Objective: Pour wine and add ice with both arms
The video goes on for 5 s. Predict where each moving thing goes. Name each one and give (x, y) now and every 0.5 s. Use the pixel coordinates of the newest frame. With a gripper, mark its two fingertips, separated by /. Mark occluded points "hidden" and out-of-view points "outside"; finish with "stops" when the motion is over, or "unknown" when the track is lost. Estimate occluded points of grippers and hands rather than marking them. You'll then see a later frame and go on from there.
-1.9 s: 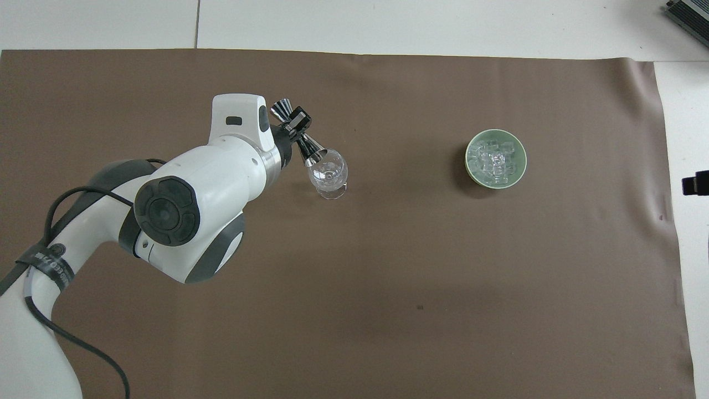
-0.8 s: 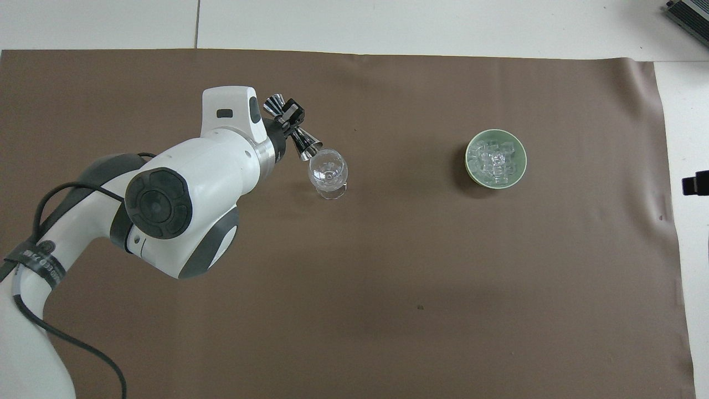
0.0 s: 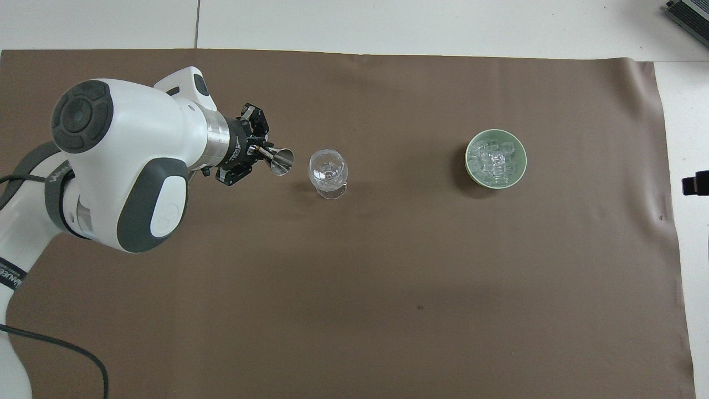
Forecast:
steel jigger: (266, 153) (259, 156) (194, 144) (163, 145) (150, 150) (152, 165) (152, 173) (153, 176) (154, 180) (155, 183) (152, 185)
robot's left gripper: (267, 143)/(263, 153) (232, 145)/(230, 156) (187, 144)/(188, 155) (168, 142)/(170, 152) (160, 144)/(163, 153) (160, 158)/(163, 166) (163, 169)/(167, 177) (162, 171)/(166, 179) (162, 174)/(165, 182) (164, 178)/(168, 186) (162, 175)/(168, 189)
robot's right gripper: outside/(687, 188) outside/(687, 188) outside/(681, 189) (645, 169)/(589, 176) (556, 159)/(513, 165) (521, 156)/(482, 162) (523, 156)/(484, 162) (514, 158)/(483, 162) (506, 159)/(485, 162) (501, 159)/(485, 161) (499, 155)/(489, 156)

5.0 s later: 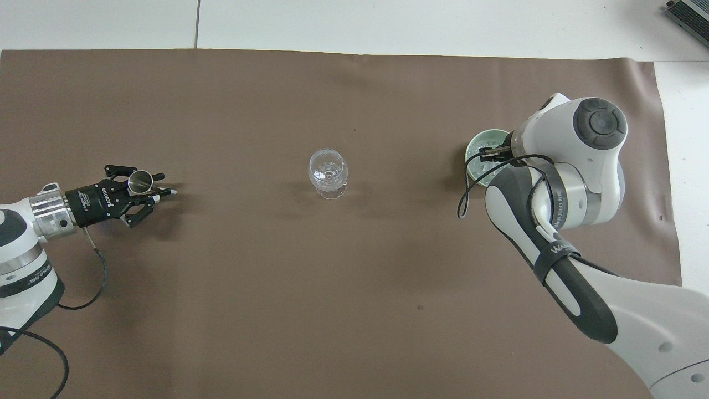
robot's left gripper: (162, 175)/(168, 189) (158, 173)/(166, 191) (136, 164)/(150, 200) (107, 147)/(114, 189) (87, 116)/(84, 162) (80, 108)/(57, 149) (61, 128)/(10, 149) (43, 169)/outside (65, 179)/outside (64, 178)/(3, 176) (59, 177)/outside
robot's right gripper: (499, 155)/(490, 156) (491, 129)/(480, 130) (412, 143)/(401, 145) (348, 168)/(336, 171) (332, 168)/(320, 171) (337, 158)/(325, 161) (330, 158)/(319, 161) (328, 156)/(317, 159) (329, 159)/(319, 161) stops

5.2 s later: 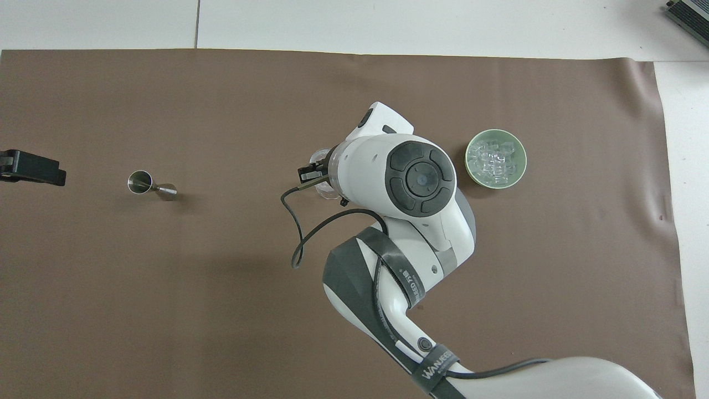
robot's left gripper: (59, 178)/outside (60, 178)/outside (60, 179)/outside (57, 180)/outside (49, 183)/outside (49, 189)/outside stops
robot's right gripper: (330, 163)/(320, 166) (332, 165)/(319, 169) (332, 163)/(319, 167) (355, 145)/(338, 149) (512, 137)/(467, 145) (612, 145)/(557, 151) (642, 146)/(587, 148) (641, 148)/(586, 150) (694, 156)/(633, 155) outside/(649, 160) outside/(659, 172)

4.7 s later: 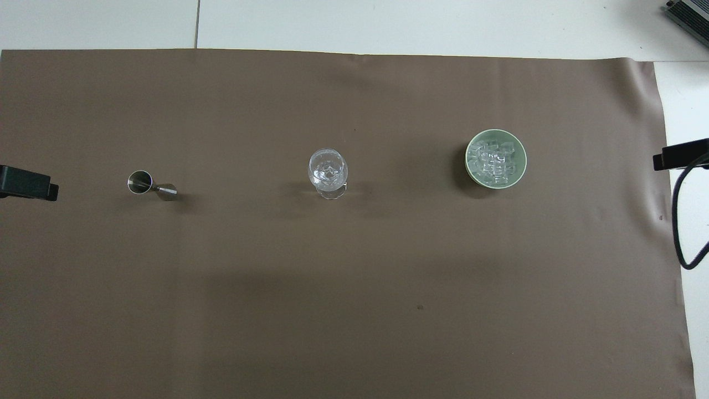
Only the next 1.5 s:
robot's right gripper: outside/(661, 167) outside/(668, 172) outside/(664, 184) outside/(665, 199)

